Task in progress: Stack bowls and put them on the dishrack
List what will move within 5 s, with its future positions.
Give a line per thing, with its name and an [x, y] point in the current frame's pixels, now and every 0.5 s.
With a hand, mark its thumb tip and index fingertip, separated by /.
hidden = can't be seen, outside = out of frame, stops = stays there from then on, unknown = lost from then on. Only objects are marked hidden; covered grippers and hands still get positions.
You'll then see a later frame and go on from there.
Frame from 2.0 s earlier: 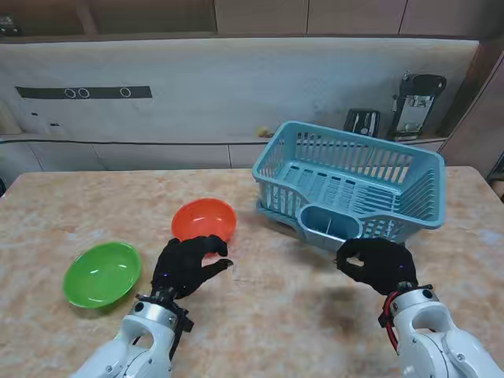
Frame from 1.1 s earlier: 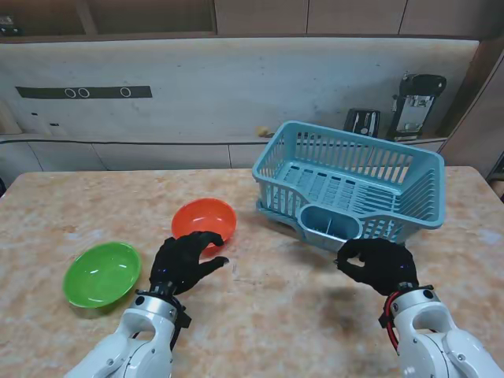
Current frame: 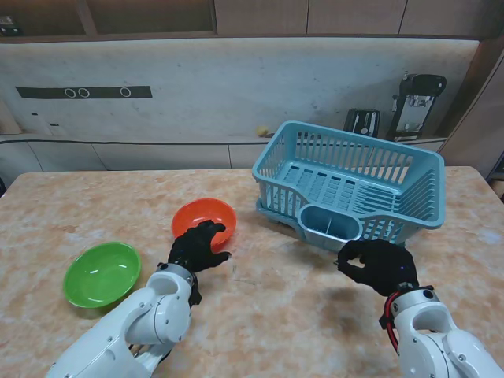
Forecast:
orange bowl: [204, 224] [204, 224] [205, 223] [208, 222] [205, 218] [199, 208] [205, 209] [224, 236] [254, 264] [267, 276] [264, 284]
left robot hand: [229, 255]/[224, 228] [226, 258]/[222, 232] [221, 255]/[219, 234] [215, 245]/[217, 235] [209, 232]/[213, 225] [203, 220]/[207, 212] [205, 227]/[211, 217] [217, 258]/[225, 250] [242, 284]/[251, 276] [254, 293]/[263, 287] [248, 303]/[258, 298]

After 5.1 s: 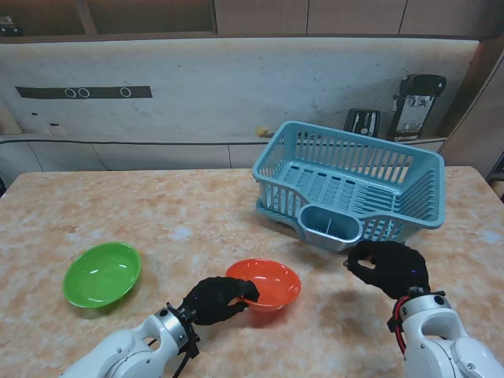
orange bowl: [263, 285] [261, 293] [258, 298] stops
left robot hand: [247, 305]/[257, 300] [247, 327]/[254, 310] [243, 324]/[246, 305] [209, 294]/[207, 275] [164, 278]/[161, 257] [131, 276]/[125, 249] [110, 277]/[99, 245] [106, 275]/[91, 246] [103, 277]/[87, 250] [103, 278]/[87, 252] [100, 281]/[89, 255]
right robot hand: [345, 264]/[349, 259] [344, 264]/[348, 259] [344, 264]/[348, 259] [343, 264]/[347, 259] [341, 264]/[345, 259] [339, 265]/[343, 260] [336, 266]/[340, 261] [334, 268]/[338, 263] stops

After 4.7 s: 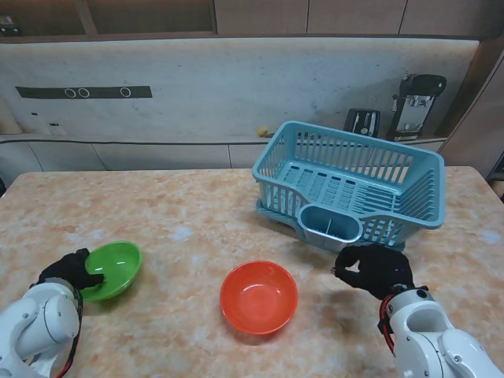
green bowl: [104, 271] [107, 270] [111, 277] [112, 278] [114, 261] [125, 240] [160, 235] [206, 256] [242, 280] [256, 294] [257, 294]
left robot hand: [104, 278]/[87, 253] [97, 284]/[90, 256] [94, 282]/[91, 257] [92, 270]/[92, 245] [92, 253]/[95, 224] [98, 226]/[104, 203] [132, 215]/[138, 195] [181, 230]/[188, 211] [220, 250]/[228, 232] [236, 264]/[248, 247] [239, 263]/[251, 247]

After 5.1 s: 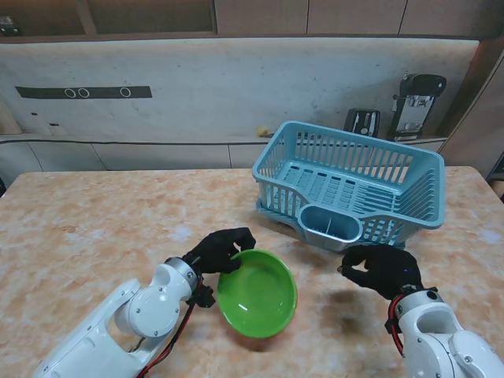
orange bowl: [258, 298] [260, 301] [260, 302] [259, 300] [258, 299] [258, 299] [258, 299] [258, 299] [258, 299] [259, 300] [267, 304]
green bowl: [257, 294] [255, 295] [255, 297] [257, 297] [257, 297] [257, 297] [257, 297] [257, 297] [258, 297] [259, 297] [268, 299]
left robot hand: [239, 263]/[252, 247] [243, 261]/[255, 249] [247, 261]/[257, 251] [250, 256]/[255, 243] [244, 251]/[245, 235] [232, 248]/[230, 231] [220, 246]/[217, 229] [214, 249]/[209, 231] stops
right robot hand: [339, 269]/[343, 264] [339, 269]/[344, 264] [339, 269]/[344, 264] [337, 270]/[342, 265] [329, 274]/[333, 268] [312, 281]/[317, 272] [291, 289]/[300, 272] [282, 283]/[294, 270] [276, 280]/[288, 269] [276, 287]/[282, 266] [279, 286]/[280, 261]

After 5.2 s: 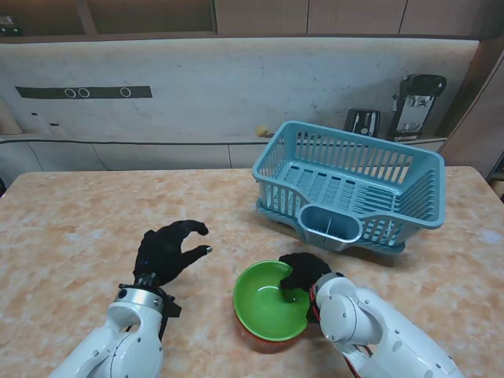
orange bowl: [272, 306] [274, 306] [275, 298] [283, 275] [301, 241] [325, 205] [350, 176] [360, 164] [361, 159] [357, 164] [354, 173]
green bowl: [272, 301] [274, 302] [275, 298] [284, 275] [302, 243] [326, 206] [350, 178] [361, 165] [361, 160] [357, 164] [354, 173]
right robot hand: [280, 284]/[280, 259] [280, 278]/[279, 258] [281, 269]/[276, 255] [291, 246]/[286, 233] [311, 213]/[307, 200] [335, 174]/[331, 161] [358, 147]/[353, 135] [367, 134]/[359, 123] [364, 131]/[356, 119] [358, 137]/[351, 125] [355, 147]/[346, 136]

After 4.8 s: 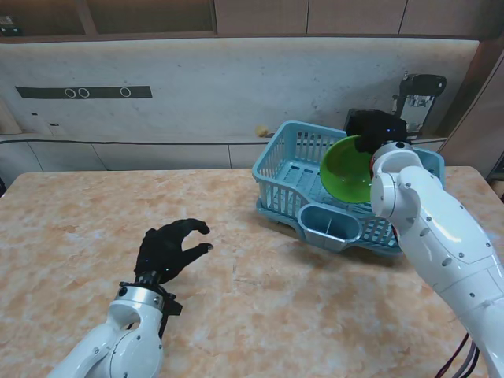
orange bowl: [355, 169] [352, 180] [350, 188] [350, 192] [348, 191] stops
green bowl: [355, 169] [352, 180] [350, 187] [350, 191] [348, 190] [345, 187] stops
left robot hand: [212, 247]/[208, 232] [213, 247]/[209, 232] [213, 247]/[209, 232] [211, 247]/[207, 232] [208, 247]/[204, 232] [208, 247]/[203, 232] [210, 247]/[206, 232] [215, 247]/[211, 232] [219, 247]/[215, 232] [223, 247]/[219, 231] [228, 247]/[224, 231]
right robot hand: [356, 143]/[348, 132] [352, 155]/[343, 144] [346, 165]/[337, 154] [344, 168]/[336, 159] [342, 167]/[333, 157] [336, 164]/[336, 154] [336, 160]/[338, 151] [336, 168]/[336, 159] [333, 182]/[332, 173] [325, 204]/[324, 194] [315, 228]/[313, 217]

